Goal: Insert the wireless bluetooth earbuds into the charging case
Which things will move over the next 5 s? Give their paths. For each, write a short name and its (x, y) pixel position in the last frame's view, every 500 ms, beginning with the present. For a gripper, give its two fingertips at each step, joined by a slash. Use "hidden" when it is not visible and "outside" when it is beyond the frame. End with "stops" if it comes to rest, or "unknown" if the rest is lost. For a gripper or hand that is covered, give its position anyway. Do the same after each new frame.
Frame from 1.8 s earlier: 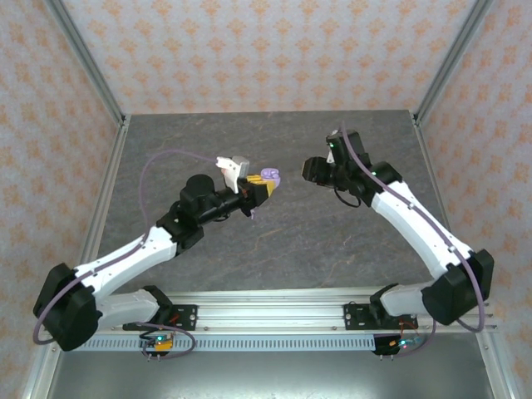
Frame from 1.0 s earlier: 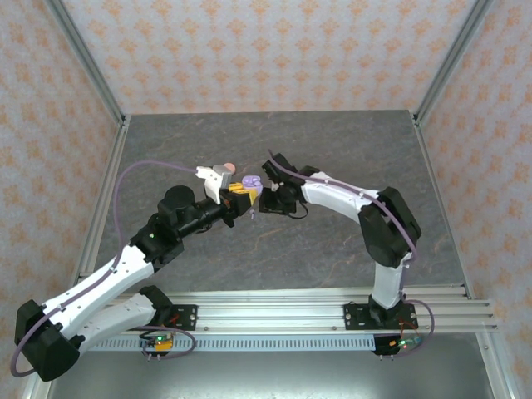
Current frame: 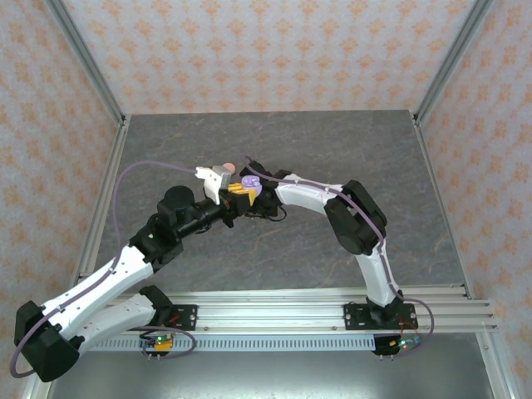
robot's right gripper: (250, 214)/(255, 215) (255, 213)/(257, 213) (287, 212)/(288, 213) (297, 222)/(299, 222) (294, 220)/(305, 220) (290, 211)/(301, 209) (292, 214)/(302, 213) (293, 217)/(301, 216) (293, 218)/(300, 217) (294, 218)/(299, 217) (301, 209)/(306, 210)

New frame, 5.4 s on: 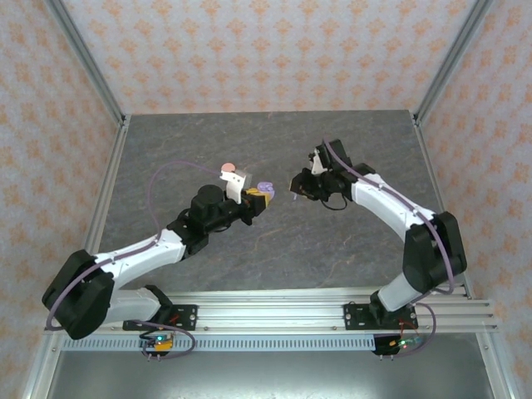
purple charging case: (265, 190) (272, 192) (280, 191) (284, 189) (284, 188) (284, 189) (287, 196) (291, 203) (291, 206) stops
purple earbud: (295, 195) (291, 181) (281, 183) (282, 184) (282, 186) (281, 188) (285, 194) (289, 202) (289, 205) stops
robot's left gripper: (264, 193)/(267, 195) (270, 194)/(274, 196) (279, 194)/(282, 196) (281, 190)/(284, 193) (282, 189)/(285, 191) (282, 190)/(285, 193) (285, 197)/(288, 199) (289, 204)/(292, 208) (288, 207)/(291, 211) stops
robot's right gripper: (292, 189)/(296, 191) (288, 173)/(292, 175) (277, 174)/(282, 176) (279, 175)/(283, 176) (279, 178)/(283, 179) (278, 180)/(284, 181) (283, 178)/(291, 179) (288, 177)/(293, 178) (286, 189)/(290, 190) (286, 194)/(290, 194) (286, 196)/(290, 196)

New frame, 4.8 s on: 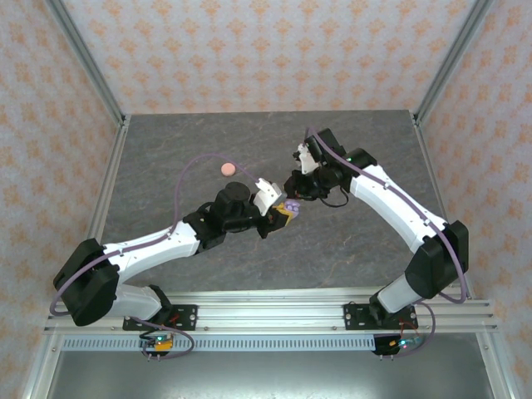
purple charging case: (290, 209) (288, 208) (273, 197) (262, 189) (253, 192) hidden hidden (234, 190) stops
robot's left gripper: (288, 209)/(290, 213) (285, 207)/(288, 210) (274, 192)/(278, 194) (261, 191)/(265, 191) (255, 193)/(259, 192) (241, 190)/(245, 189) (226, 194)/(242, 190) (206, 183)/(225, 180) (172, 183)/(195, 182) (164, 192)/(187, 194) (161, 194)/(185, 194)
robot's right gripper: (286, 196)/(290, 196) (287, 198)/(291, 198) (317, 187)/(322, 188) (325, 191)/(330, 193) (325, 193)/(331, 195) (325, 196)/(331, 198) (324, 196)/(332, 199) (346, 196)/(356, 198) (374, 193)/(386, 197) (381, 193)/(398, 200) (376, 187)/(395, 195)

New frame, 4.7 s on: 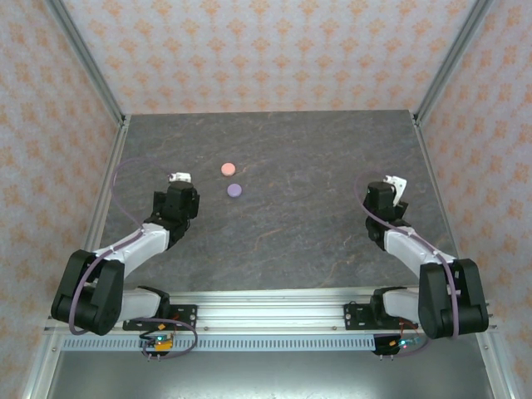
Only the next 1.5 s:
robot's left gripper: (164, 194)/(188, 196) (160, 190)/(185, 189) (162, 186)/(185, 184) (164, 185)/(193, 183)
robot's right gripper: (378, 194)/(397, 202) (374, 185)/(394, 193) (367, 184)/(387, 190) (362, 182)/(389, 190)

